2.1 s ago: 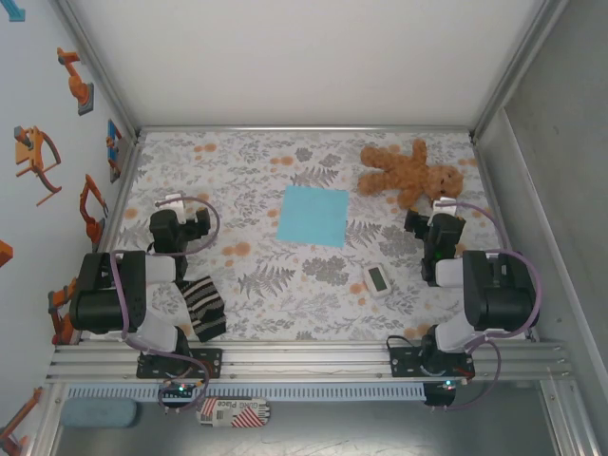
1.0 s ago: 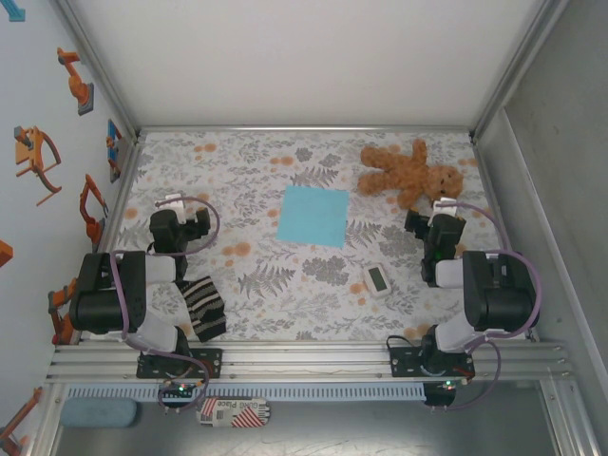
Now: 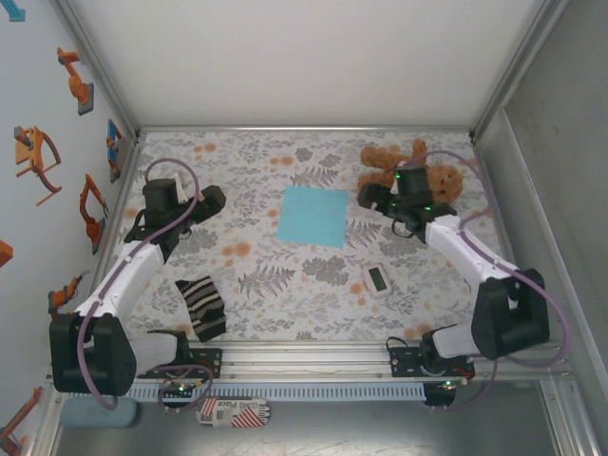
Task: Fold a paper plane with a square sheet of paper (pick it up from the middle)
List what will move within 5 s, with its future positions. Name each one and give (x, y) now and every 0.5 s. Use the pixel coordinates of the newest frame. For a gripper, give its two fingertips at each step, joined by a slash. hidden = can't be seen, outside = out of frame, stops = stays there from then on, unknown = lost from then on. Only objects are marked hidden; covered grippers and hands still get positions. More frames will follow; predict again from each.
light blue paper sheet: (313, 216) (313, 216) (308, 223) (302, 246) (298, 249) (298, 249) (298, 249) (296, 248) (292, 242) (288, 240) (283, 239)
robot's left gripper: (193, 208)/(219, 195) (213, 216)/(237, 203) (232, 215)/(256, 203) (247, 230)/(270, 217) (265, 244)/(288, 233) (268, 243)/(292, 234) (270, 242)/(294, 233) (271, 243)/(295, 233) (270, 242)/(294, 232) (269, 242)/(292, 233) (269, 243)/(283, 238)
robot's right gripper: (365, 194)/(392, 204) (316, 208)/(335, 214) (302, 221)/(322, 221) (301, 244)/(318, 247) (314, 238)/(324, 242) (319, 243)/(328, 247) (322, 243)/(331, 247) (318, 243)/(328, 248) (307, 238)/(317, 242) (299, 234)/(306, 239) (297, 234)/(304, 239)

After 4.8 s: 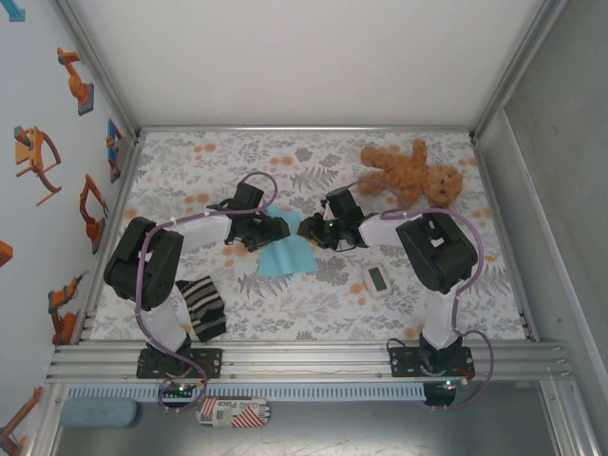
light blue paper sheet: (286, 241) (277, 236) (276, 207) (281, 199) (280, 195) (281, 195) (284, 196) (289, 202) (303, 219) (305, 227) (300, 231)
robot's left gripper: (268, 242)/(287, 236) (272, 231)/(278, 229) (274, 203)/(279, 201) (281, 192)/(284, 189) (277, 191)/(279, 188) (278, 191)/(280, 189) (279, 192)/(281, 189) (278, 197)/(280, 194) (276, 220)/(287, 207) (257, 227)/(275, 212) (247, 239)/(267, 223)
robot's right gripper: (297, 234)/(304, 239) (303, 236)/(310, 241) (310, 203)/(321, 214) (291, 194)/(298, 206) (298, 185)/(301, 194) (296, 187)/(300, 198) (295, 190)/(297, 198) (301, 194)/(301, 195) (312, 207)/(312, 207) (303, 205)/(303, 206) (293, 219)/(293, 220)

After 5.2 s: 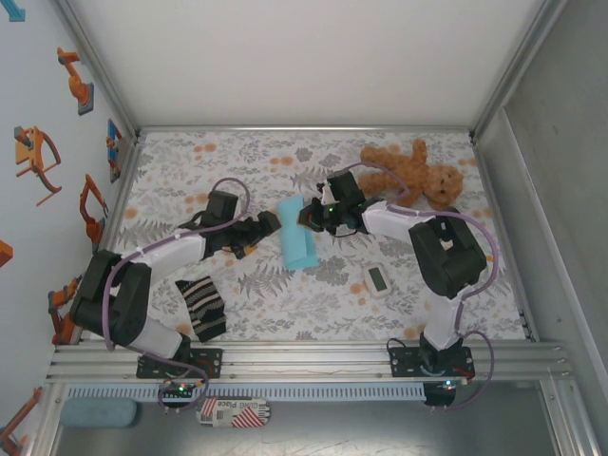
robot's left gripper: (257, 244)/(279, 228) (272, 248)/(289, 238) (278, 240)/(290, 233) (277, 243)/(285, 238) (277, 245)/(287, 239) stops
robot's right gripper: (297, 222)/(297, 222) (301, 231)/(301, 231) (301, 229)/(301, 229) (302, 220)/(316, 227) (316, 213)/(332, 221) (316, 220)/(330, 226) (315, 224)/(328, 230) stops

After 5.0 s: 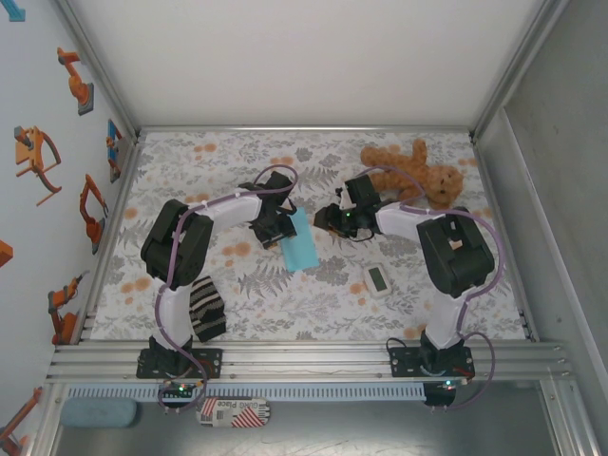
robot's left gripper: (276, 247)/(290, 242) (276, 247)/(290, 242) (276, 247)/(289, 242) (276, 247)/(289, 243) (276, 247)/(289, 243) (276, 247)/(289, 242) (270, 239)/(282, 235) (298, 223)/(298, 223) (299, 241)/(299, 241) (291, 246)/(291, 246) (272, 247)/(272, 247)
robot's right gripper: (314, 224)/(324, 228) (314, 227)/(323, 231) (313, 226)/(320, 230) (306, 231)/(310, 234) (302, 235)/(304, 236) (304, 239)/(305, 239) stops

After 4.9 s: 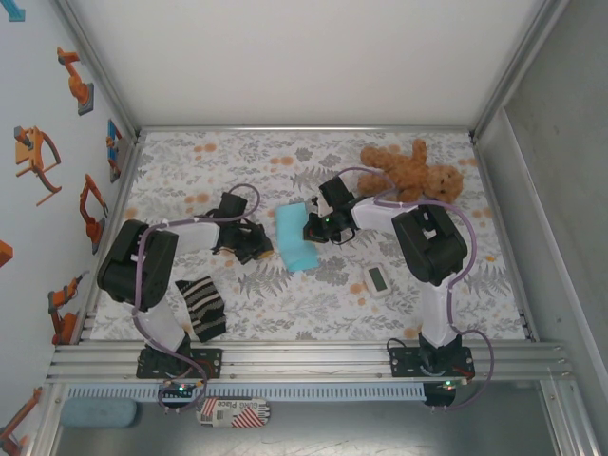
robot's left gripper: (273, 251)/(273, 251) (295, 233)/(295, 233) (271, 235)/(271, 235) (290, 225)/(290, 225) (266, 220)/(266, 220) (286, 213)/(286, 213) (261, 208)/(261, 208) (292, 231)/(292, 231) (296, 249)/(296, 249) (285, 268)/(285, 268) (288, 245)/(288, 245)

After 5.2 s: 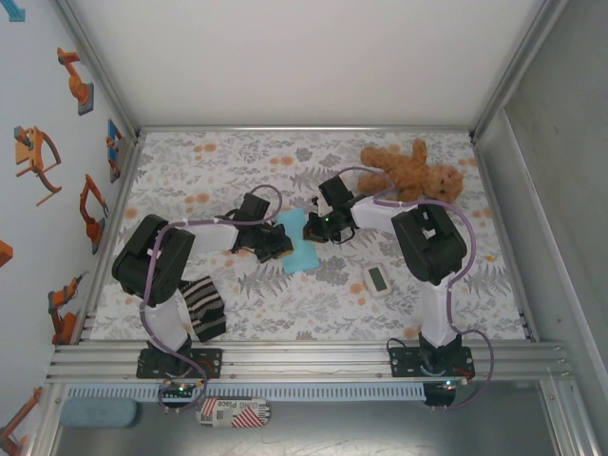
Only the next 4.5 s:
robot's left gripper: (293, 250)/(293, 250) (288, 271)/(288, 271) (280, 265)/(280, 265) (273, 238)/(280, 235) (287, 233)/(296, 228) (289, 230)/(296, 226) (289, 235)/(295, 231) stops
robot's right gripper: (307, 242)/(307, 242) (307, 243)/(307, 243) (307, 242)/(307, 242) (310, 234)/(315, 237) (323, 239)/(339, 247) (323, 235)/(339, 245) (321, 240)/(333, 248) (314, 253)/(324, 260) (312, 258)/(320, 263) (311, 257)/(317, 262)

